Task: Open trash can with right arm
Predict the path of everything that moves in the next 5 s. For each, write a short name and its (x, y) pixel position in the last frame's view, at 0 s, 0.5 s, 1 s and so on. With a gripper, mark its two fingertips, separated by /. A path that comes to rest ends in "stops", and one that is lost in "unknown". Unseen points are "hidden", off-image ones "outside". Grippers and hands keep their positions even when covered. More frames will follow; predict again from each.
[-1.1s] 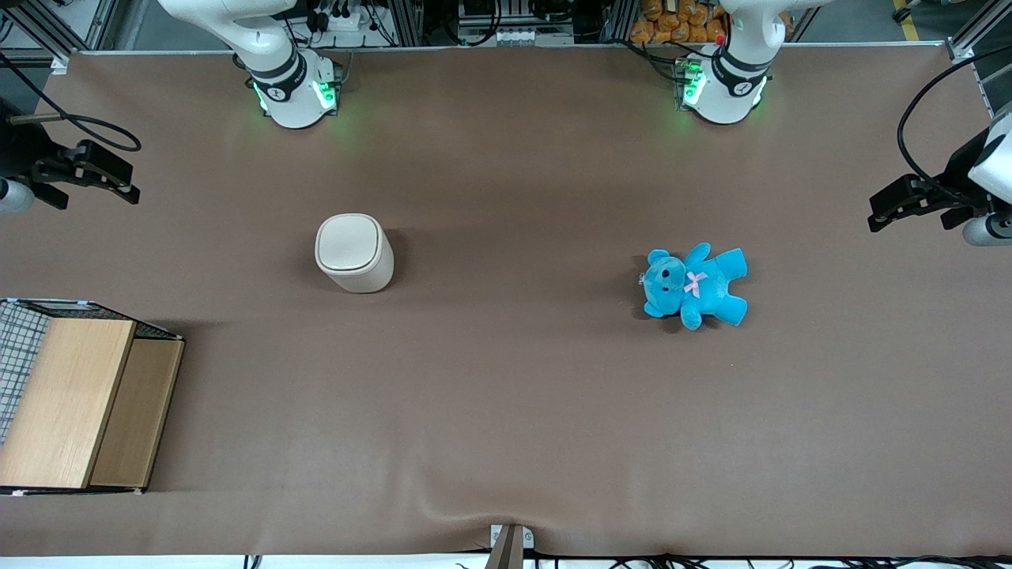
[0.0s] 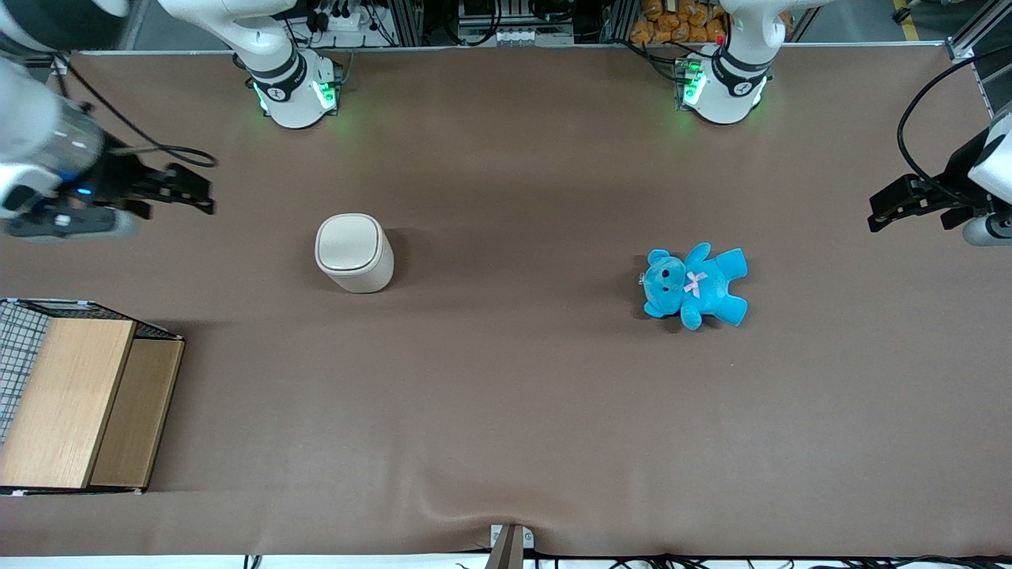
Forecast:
left gripper: (212, 213)/(213, 204) (272, 228)/(274, 219) (305, 236)/(309, 228) (325, 234)/(329, 227) (332, 237)/(335, 229) (332, 238)/(336, 230) (325, 230)/(329, 222) (285, 224)/(288, 215) (191, 218)/(194, 209) (136, 212)/(140, 203) (117, 207)/(120, 198)

